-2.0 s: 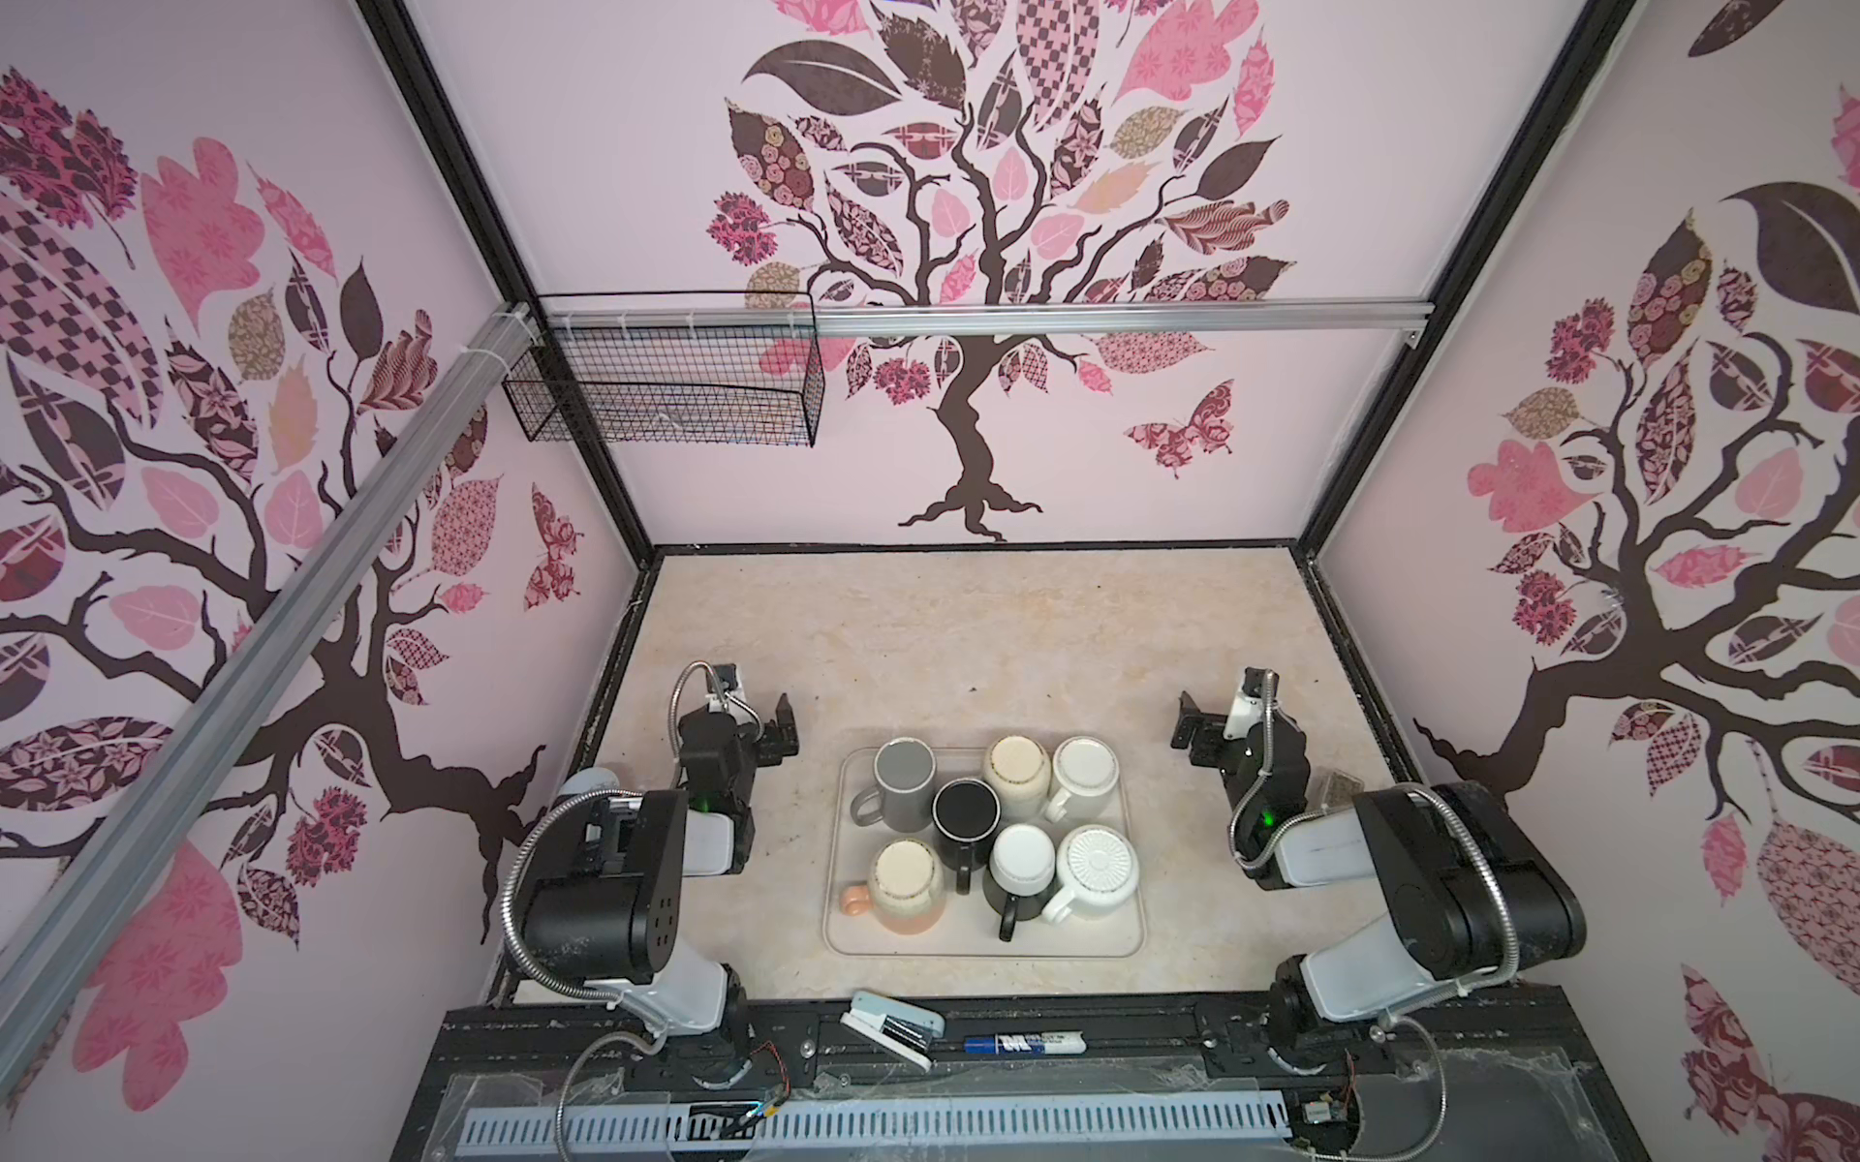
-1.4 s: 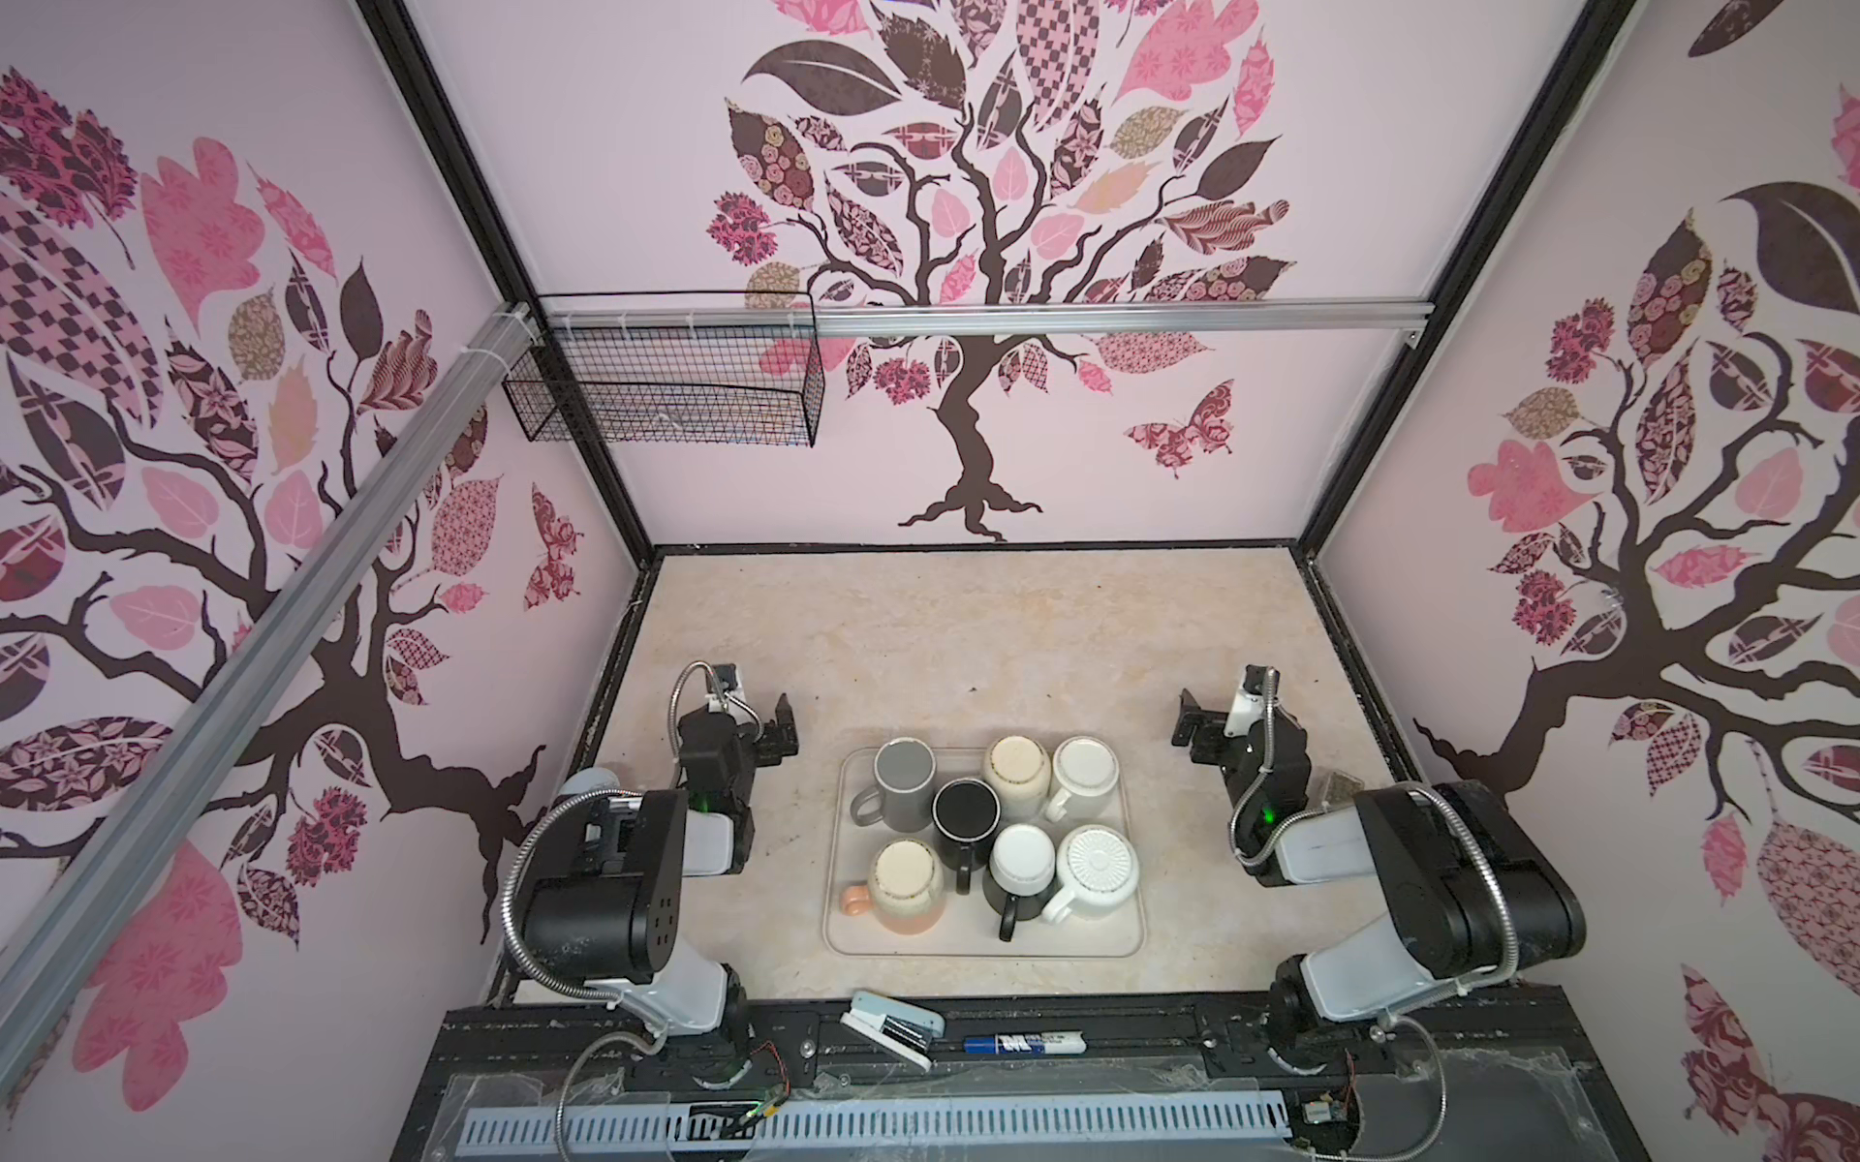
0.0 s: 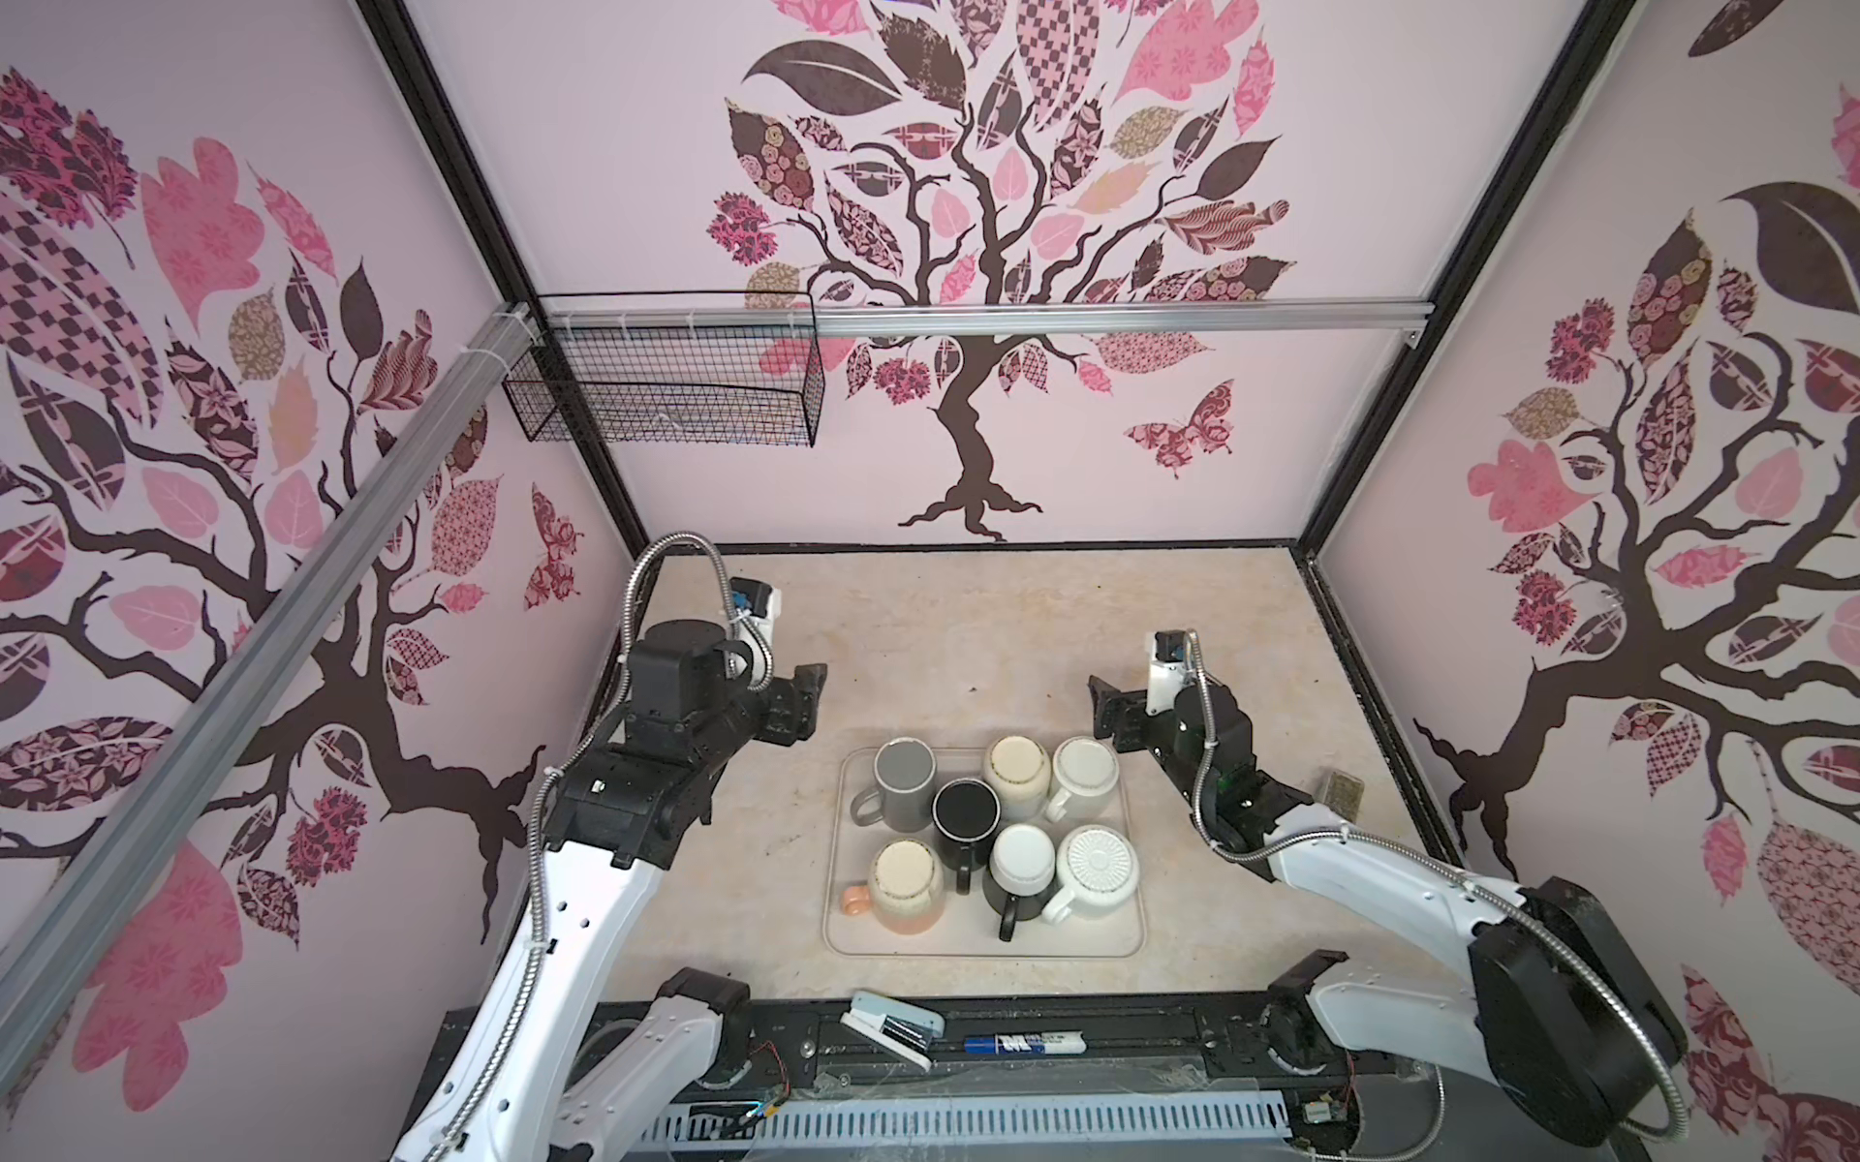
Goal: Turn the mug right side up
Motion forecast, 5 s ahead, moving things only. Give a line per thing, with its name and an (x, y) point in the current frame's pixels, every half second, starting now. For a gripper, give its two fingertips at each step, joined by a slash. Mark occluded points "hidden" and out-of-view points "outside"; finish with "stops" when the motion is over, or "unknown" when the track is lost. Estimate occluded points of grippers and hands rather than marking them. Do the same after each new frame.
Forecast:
left gripper: (822, 665)/(811, 697) (831, 776)/(820, 808) (866, 871)/(846, 892) (874, 882)/(851, 898) (882, 893)/(856, 905) (894, 896)/(869, 908) stops
right gripper: (1093, 680)/(1096, 729) (1046, 715)/(1058, 773) (1061, 700)/(1069, 761) stops

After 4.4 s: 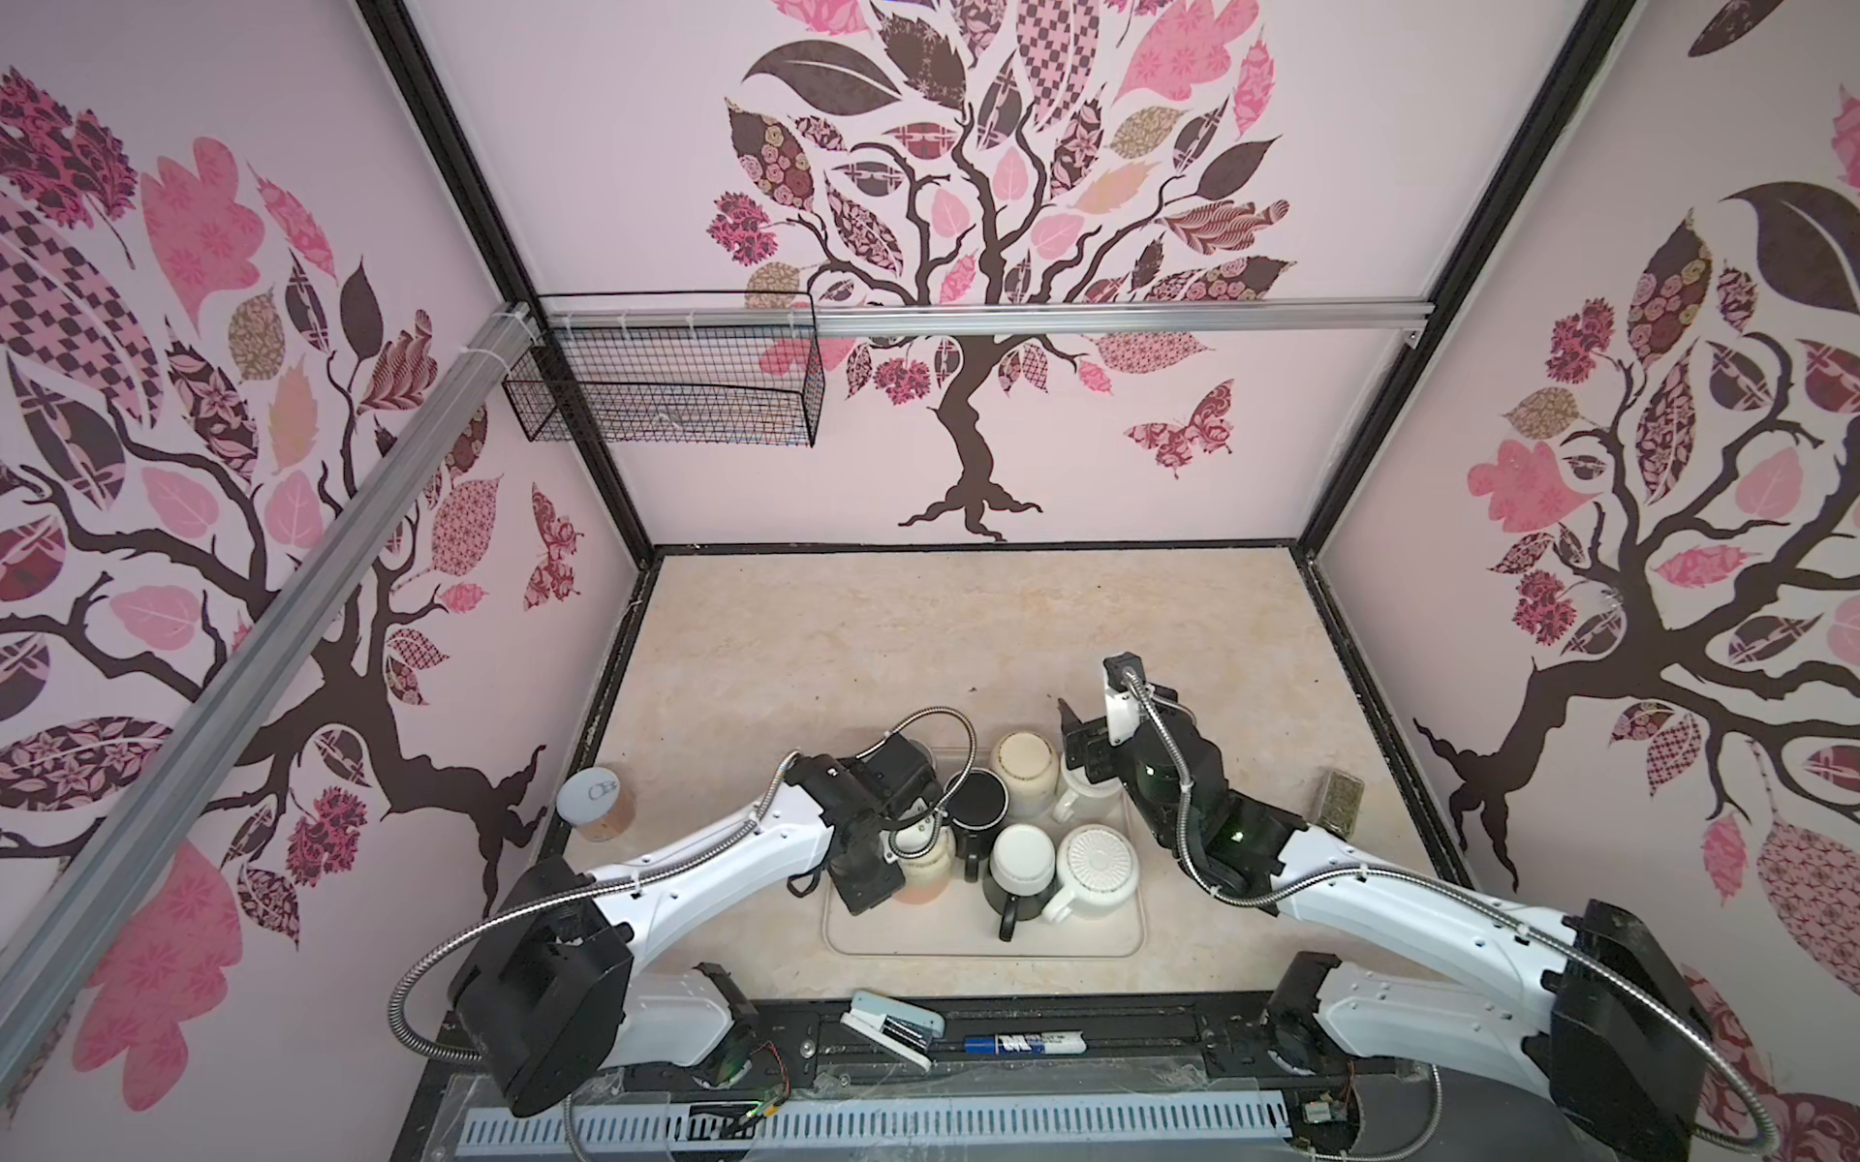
orange and cream mug: (918, 863) (918, 857) (910, 842) (901, 822) (901, 810) (901, 810) (901, 810) (907, 821) (907, 826) (902, 834) (891, 851)

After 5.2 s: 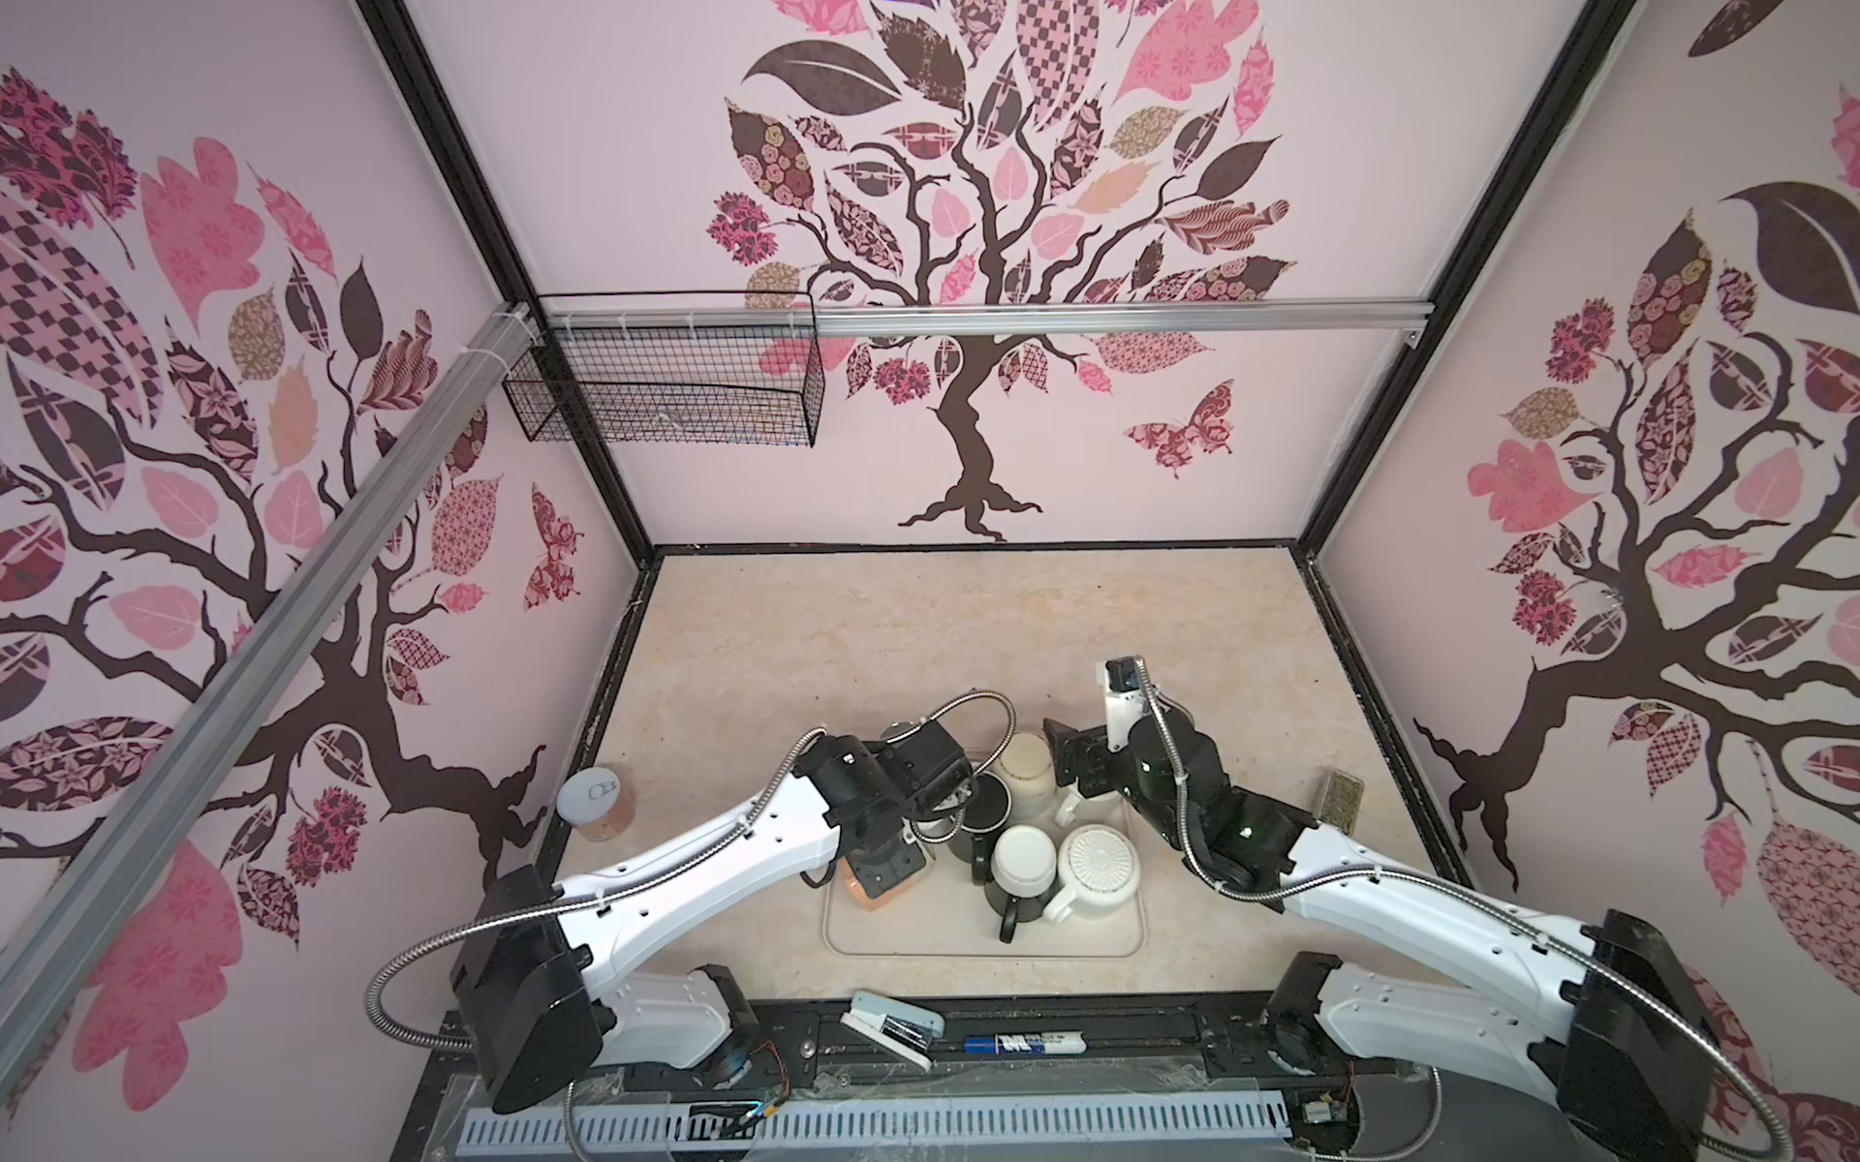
left gripper: (913, 860)/(883, 877) (913, 853)/(884, 872) (913, 846)/(885, 868) (913, 840)/(886, 863) (907, 828)/(883, 860) (889, 825)/(875, 860) (887, 835)/(870, 864) (902, 852)/(879, 872) stops
right gripper: (1046, 720)/(1058, 781) (1041, 732)/(1059, 791) (1037, 744)/(1060, 801) (1032, 755)/(1061, 810) (1026, 776)/(1069, 834) (1014, 802)/(1069, 857) (1006, 816)/(1062, 871) (1004, 829)/(1055, 884) (1010, 832)/(1061, 886) (1020, 834)/(1072, 886) (1024, 834)/(1076, 887)

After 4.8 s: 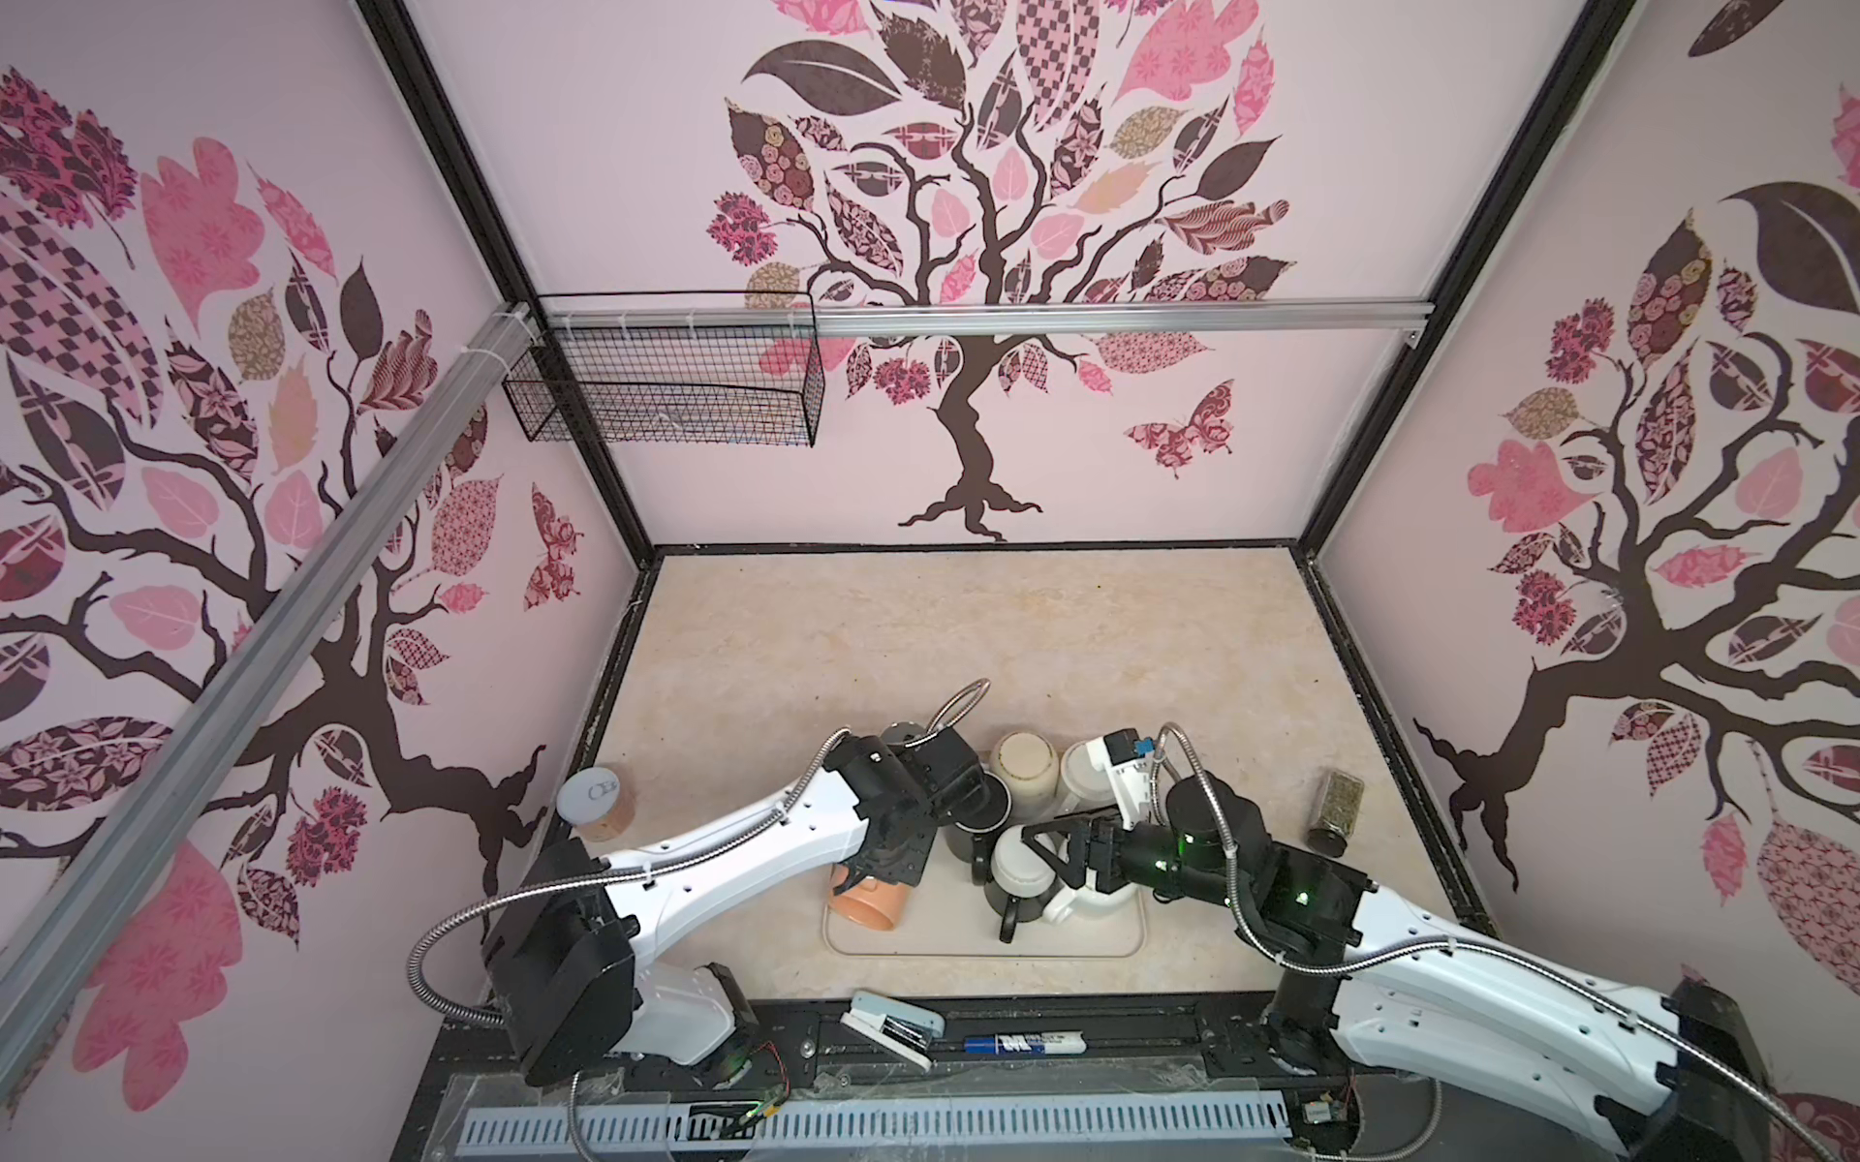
orange and cream mug: (875, 886) (875, 879) (873, 790) (879, 728) (892, 697) (904, 665) (933, 665) (954, 666) (956, 673) (949, 672) (929, 679)
left gripper: (915, 863)/(889, 877) (908, 860)/(884, 875) (862, 782)/(854, 797) (847, 729)/(848, 743) (858, 704)/(861, 719) (869, 680)/(875, 694) (893, 680)/(899, 694) (913, 681)/(919, 699) (915, 690)/(923, 707) (907, 687)/(914, 706) (890, 699)/(900, 717)
right gripper: (1023, 834)/(1075, 886) (1025, 834)/(1078, 888) (1018, 814)/(1070, 871) (993, 789)/(1033, 839) (959, 764)/(977, 798) (924, 738)/(921, 758) (917, 731)/(907, 751) (926, 721)/(918, 741) (934, 725)/(928, 743) (922, 723)/(915, 740) (903, 732)/(896, 745)

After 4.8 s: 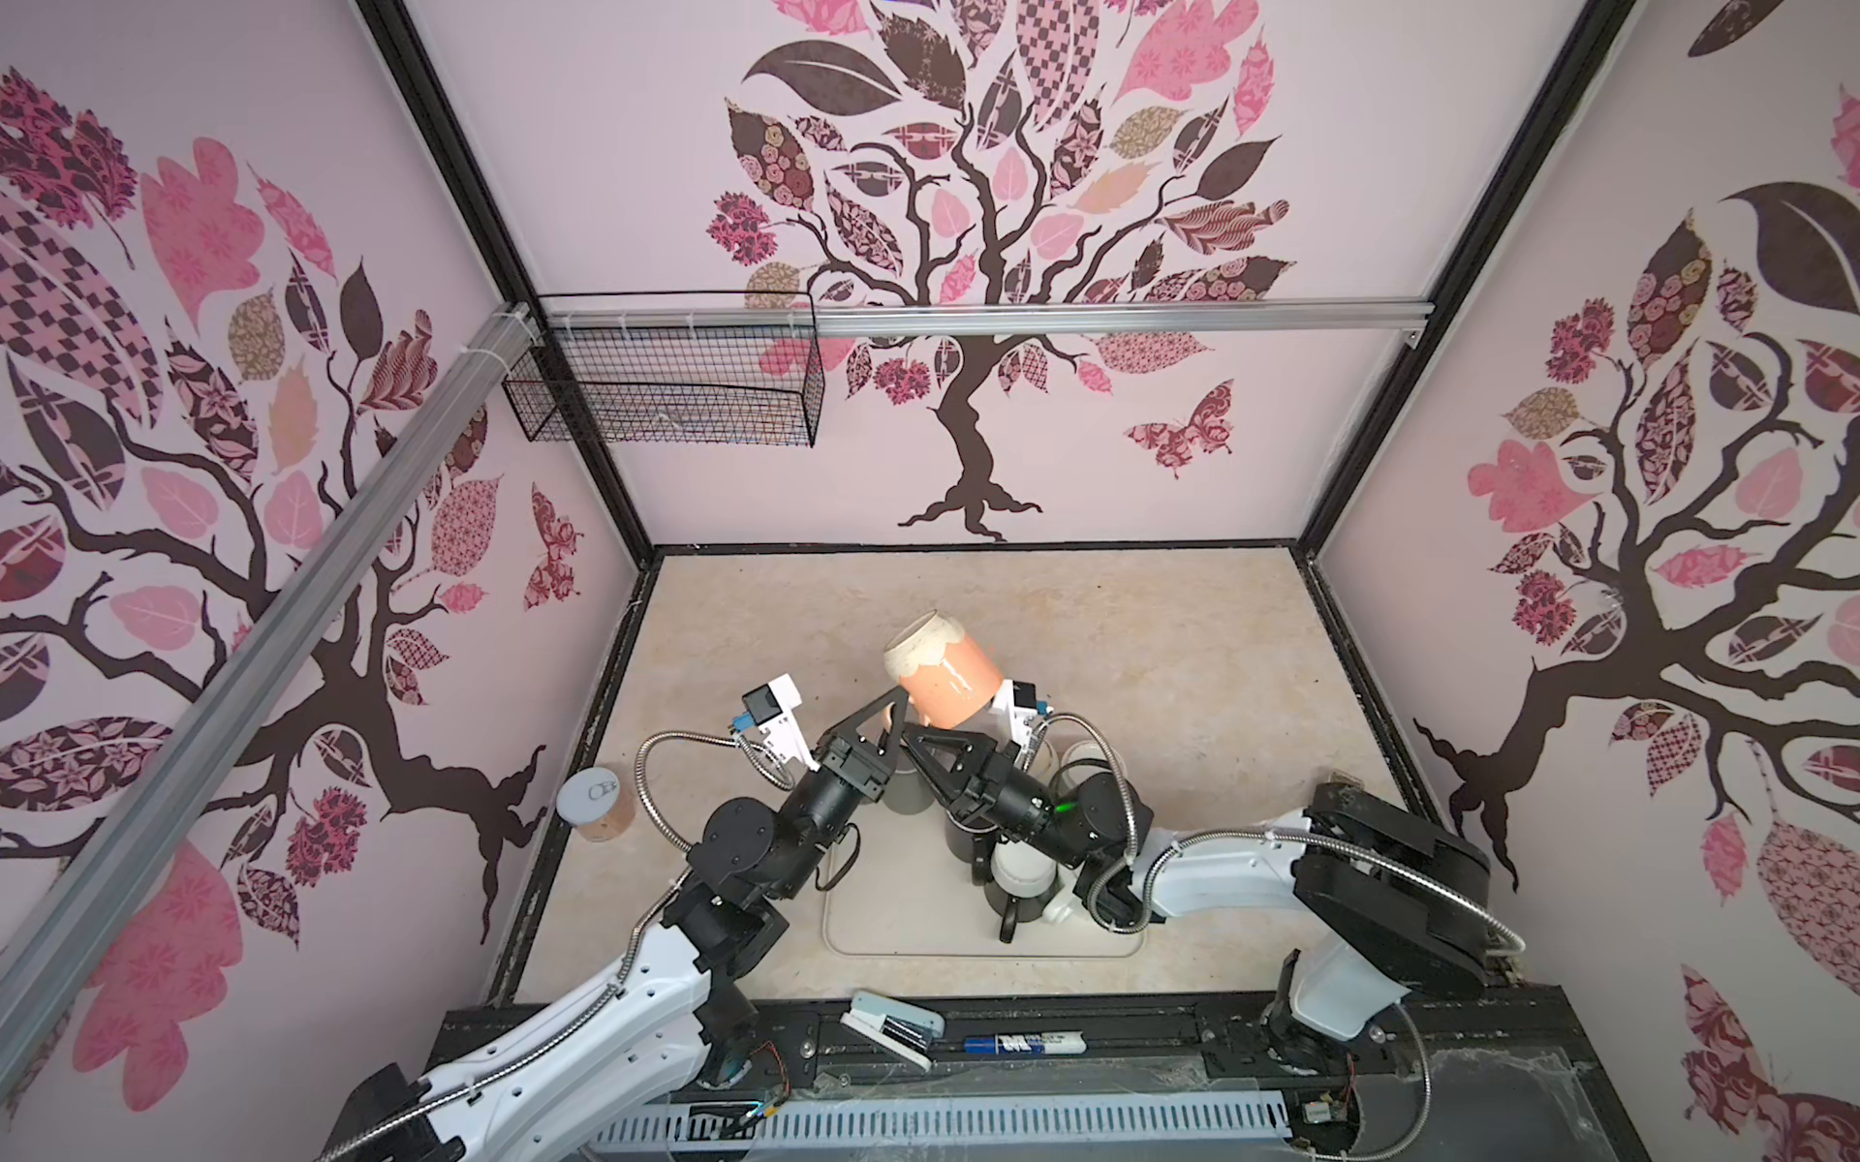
orange and cream mug: (942, 674) (911, 687) (964, 639) (1038, 576) (1071, 601) (1078, 650) (1102, 646) (1117, 645) (1121, 654) (1124, 664) (1125, 671)
left gripper: (898, 688)/(907, 706) (878, 714)/(889, 734) (841, 696)/(892, 700) (872, 694)/(899, 712) (906, 707)/(901, 739) (903, 727)/(899, 763) (905, 742)/(904, 779) (909, 744)/(909, 781) (906, 746)/(905, 785) (900, 751)/(898, 791) (881, 755)/(881, 796)
right gripper: (907, 723)/(901, 738) (897, 744)/(888, 756) (955, 685)/(948, 697) (1035, 616)/(1031, 630) (1083, 598)/(1080, 622) (1091, 615)/(1088, 644) (1101, 601)/(1098, 632) (1116, 617)/(1112, 651) (1120, 650)/(1114, 687) (1117, 677)/(1111, 719) (1128, 691)/(1125, 738)

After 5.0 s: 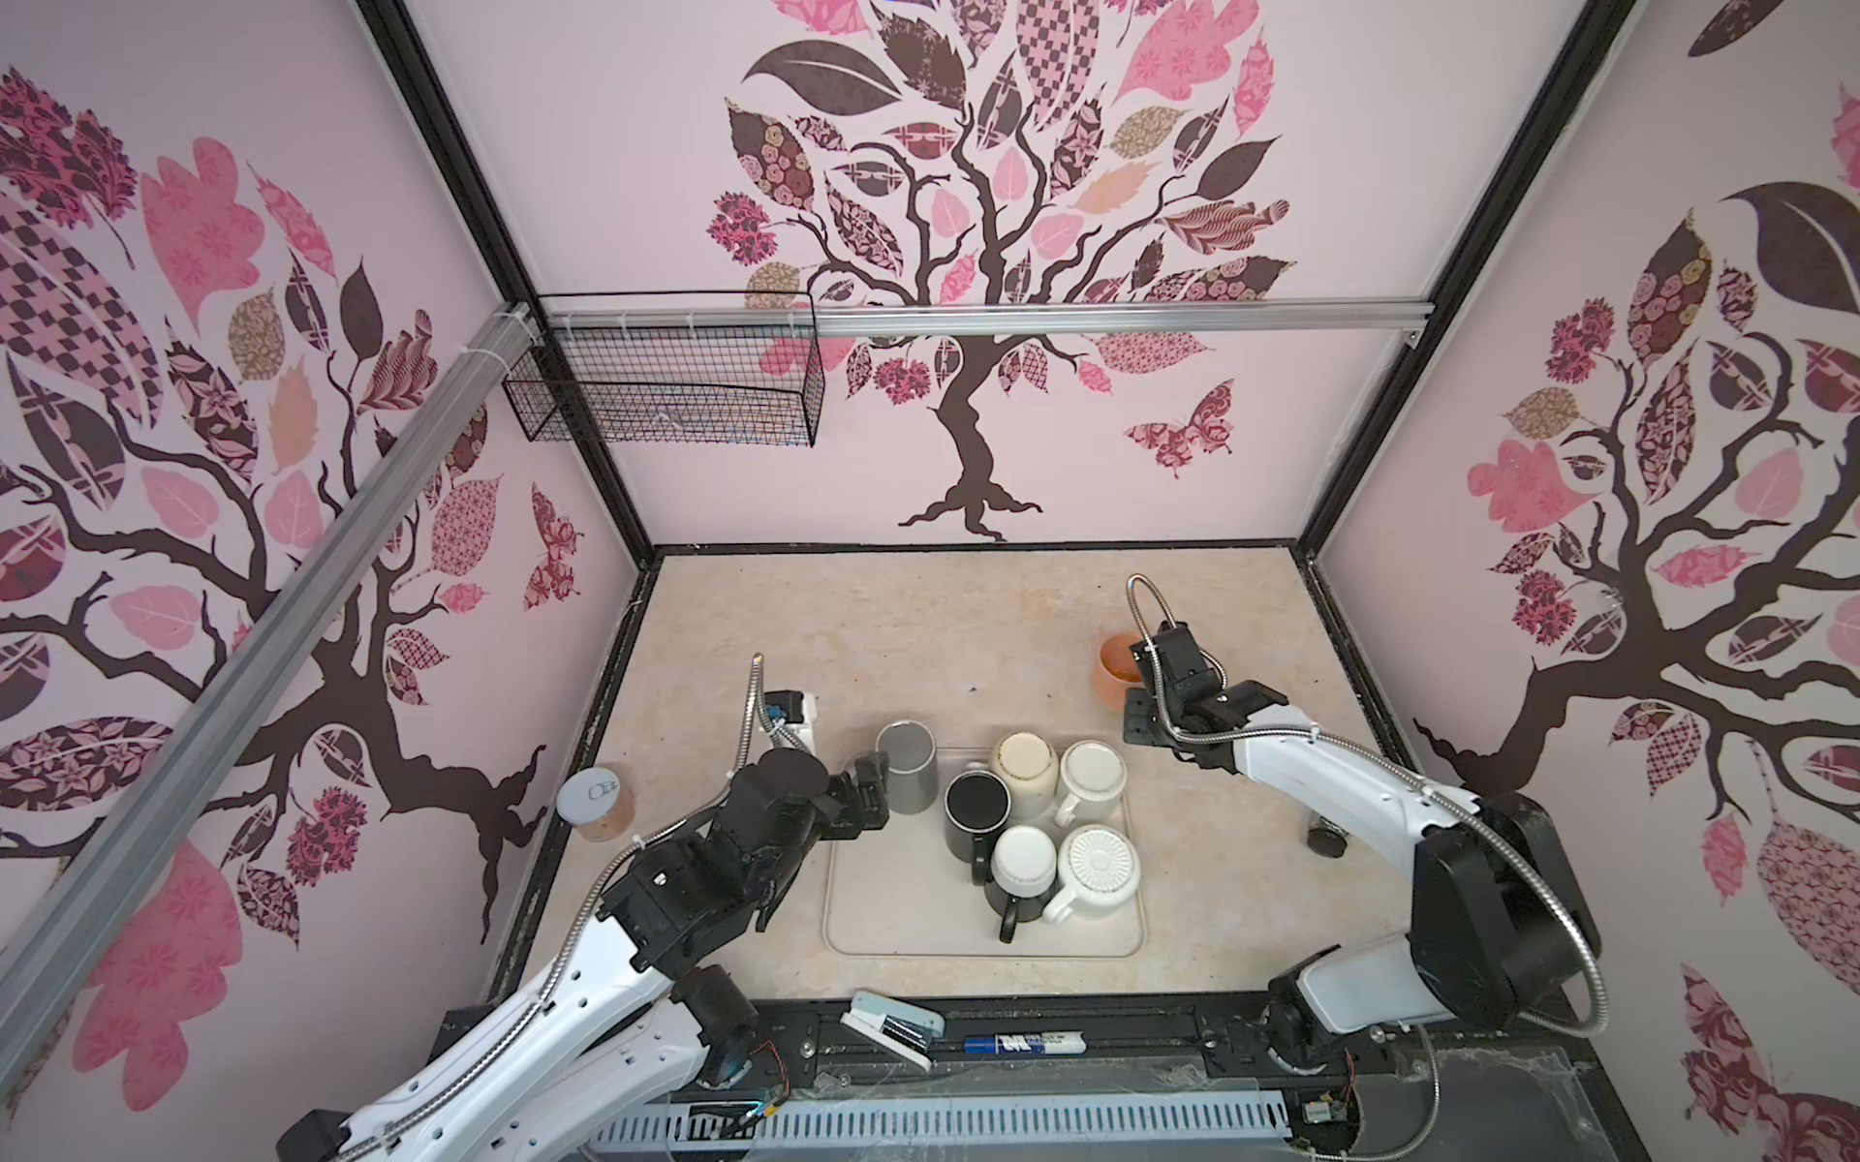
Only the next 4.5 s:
left gripper: (881, 755)/(881, 796) (860, 779)/(866, 819) (866, 789)/(874, 830) (869, 794)/(874, 839) (869, 796)/(869, 848) (896, 777)/(893, 827) (920, 758)/(914, 807) (929, 749)/(923, 796) (933, 751)/(927, 799) (936, 775)/(927, 826)
right gripper: (1128, 691)/(1125, 738) (1154, 680)/(1148, 732) (1135, 696)/(1144, 742) (1114, 712)/(1137, 753) (1093, 726)/(1128, 764) stops

